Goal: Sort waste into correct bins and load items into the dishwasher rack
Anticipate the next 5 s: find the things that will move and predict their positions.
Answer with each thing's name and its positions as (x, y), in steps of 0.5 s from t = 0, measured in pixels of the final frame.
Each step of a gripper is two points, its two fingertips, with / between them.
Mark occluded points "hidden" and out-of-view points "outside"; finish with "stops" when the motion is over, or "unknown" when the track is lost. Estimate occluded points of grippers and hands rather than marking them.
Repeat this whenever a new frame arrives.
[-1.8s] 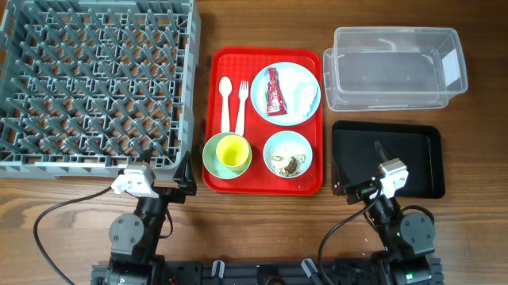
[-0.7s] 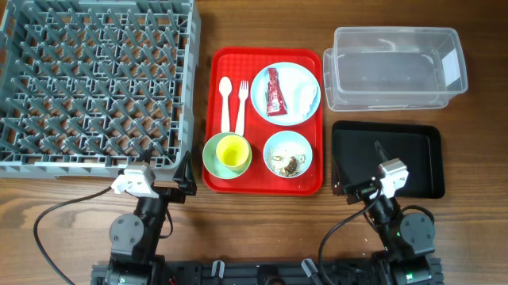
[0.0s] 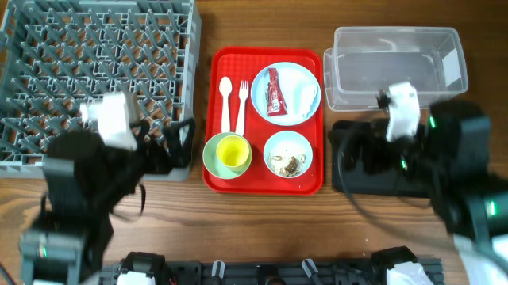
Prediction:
crumpled white napkin: (304, 97) (304, 97) hidden (346, 82) hidden (346, 84) (346, 84) hidden (346, 84) (346, 84) hidden
red wrapper: (275, 94) (275, 94) (273, 95) (271, 95) (271, 95) (269, 96) (356, 46) hidden (368, 76) (368, 76) hidden
robot's left gripper: (149, 123)/(192, 121) (171, 124)/(210, 116) (172, 125)/(211, 116) (172, 125)/(211, 116) (172, 125)/(211, 116) (172, 125)/(211, 116) (172, 125)/(211, 116) (172, 125)/(211, 116) (172, 125)/(211, 116) (172, 127)/(211, 118) (178, 126)/(215, 118)
robot's right gripper: (330, 133)/(371, 122) (292, 94)/(315, 94) (303, 100)/(303, 100) (357, 53)/(374, 57) (265, 84)/(285, 79) (274, 105)/(275, 105) (359, 57)/(361, 57) (309, 92)/(336, 89) (239, 148)/(256, 146) (251, 149)/(252, 149) (285, 105)/(286, 105)

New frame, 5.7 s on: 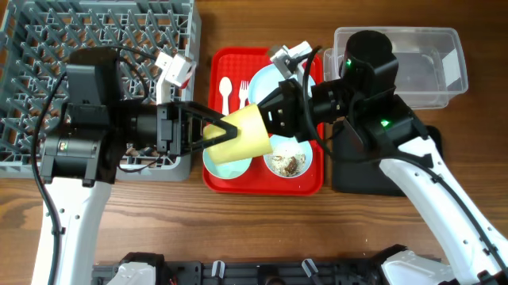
yellow cup: (238, 136) (236, 121) (234, 114) (236, 113) (237, 112) (172, 124) (165, 144) (163, 151) stops
light blue bowl: (287, 154) (287, 154) (287, 154) (287, 154) (287, 154) (287, 154) (287, 154) (287, 154) (290, 155) (310, 154) (337, 150)
robot's left gripper: (237, 126)/(234, 132) (243, 129)/(240, 135) (235, 118)/(231, 128) (234, 114)/(231, 124) (233, 111)/(233, 119) (154, 134)/(175, 127) (137, 152)/(169, 138) (131, 136)/(174, 117) (110, 157)/(158, 141) stops
robot's right gripper: (242, 123)/(242, 123) (241, 111)/(241, 111) (243, 107)/(243, 107) (244, 107)/(244, 107) (248, 110)/(248, 99) (314, 119)/(330, 122) (324, 131)/(345, 134) (286, 155)/(301, 153) (266, 159)/(268, 159) (299, 142)/(299, 142) (357, 148)/(357, 148)

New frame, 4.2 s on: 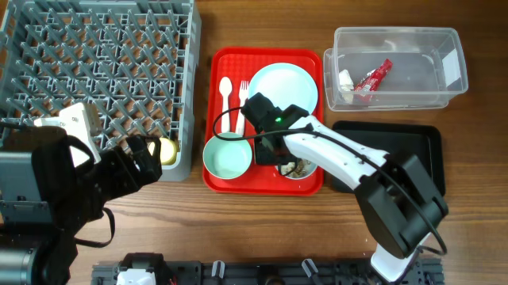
light blue bowl: (295, 156) (322, 152) (350, 148) (361, 144) (370, 141) (372, 140) (342, 146) (295, 156) (290, 155) (284, 154) (284, 154)
rice and food scraps: (295, 164) hidden hidden hidden hidden (387, 170) (388, 168) (388, 161) stops
robot's right gripper: (273, 157)/(274, 157) (352, 133)/(352, 133) (349, 142)/(349, 142) (376, 136)/(376, 136) (376, 132)/(376, 133) (378, 131)/(378, 131) (327, 148)/(327, 148) (268, 155)/(281, 153) (286, 137)/(329, 122) (369, 137)/(421, 133) (353, 156)/(393, 154)

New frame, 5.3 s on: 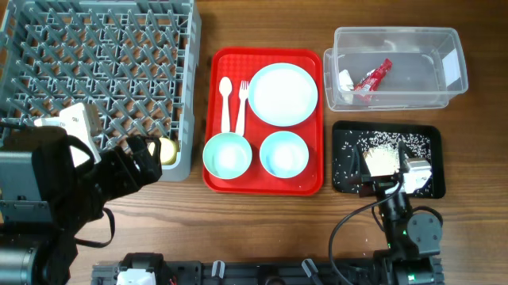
yellow cup: (163, 151) (163, 151) (163, 151) (163, 151) (163, 151) (163, 151) (163, 151) (141, 158) (121, 164) (121, 164) hidden
white plastic spoon: (225, 104) (225, 104) (225, 104) (222, 94) (219, 84) (212, 86) (199, 112) (198, 114) (198, 114) (199, 115) (201, 118)
grey dishwasher rack: (98, 88) (98, 88) (98, 88) (98, 88) (98, 88) (98, 88) (98, 88) (87, 87) (79, 87) stops
robot's left gripper: (110, 158)/(158, 141) (116, 138)/(162, 124) (200, 100)/(225, 97) (219, 102)/(230, 101) (223, 104)/(223, 104) (177, 68)/(181, 68) (207, 97)/(221, 94) (179, 112)/(190, 109) (193, 109)/(207, 106) (193, 125)/(203, 123) (198, 125)/(198, 125)

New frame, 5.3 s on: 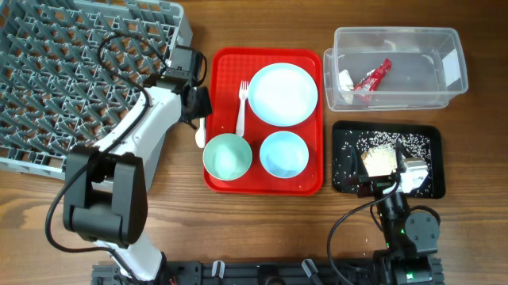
white plastic spoon: (202, 120) (202, 120) (202, 119) (198, 120) (198, 120) (198, 121) (198, 123) (199, 123) (199, 120) (197, 112) (176, 96)
robot's left gripper: (191, 111)/(200, 109) (196, 107)/(206, 106) (200, 105)/(202, 105) (196, 109)/(204, 109) (191, 109)/(203, 108) (198, 108)/(200, 108) (192, 107)/(202, 106) (195, 114)/(202, 113) (196, 114)/(199, 114) (191, 99)/(195, 98) (169, 79)/(174, 79)

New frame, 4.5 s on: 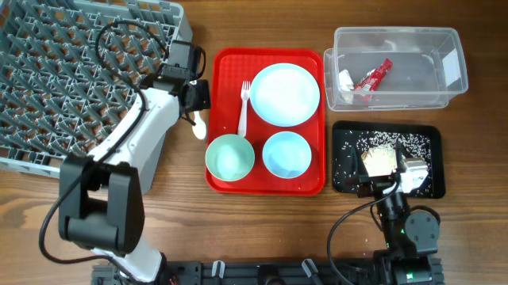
yellow cup: hidden hidden (122, 165) (122, 165) (141, 163) (163, 164) stops
white plastic spoon: (197, 112) (176, 96) hidden hidden (165, 98) (178, 98) stops
grey dishwasher rack: (79, 87) (79, 87) (79, 87) (79, 87) (88, 89) (101, 93) stops
robot's left gripper: (191, 99)/(195, 98) (169, 79)/(174, 79) (128, 68)/(136, 68) (137, 86)/(154, 88) (168, 101)/(176, 101) (184, 94)/(219, 96) (233, 94)/(249, 95) (235, 109)/(249, 109) (235, 105)/(235, 105) (191, 79)/(191, 79) (170, 90)/(199, 93)

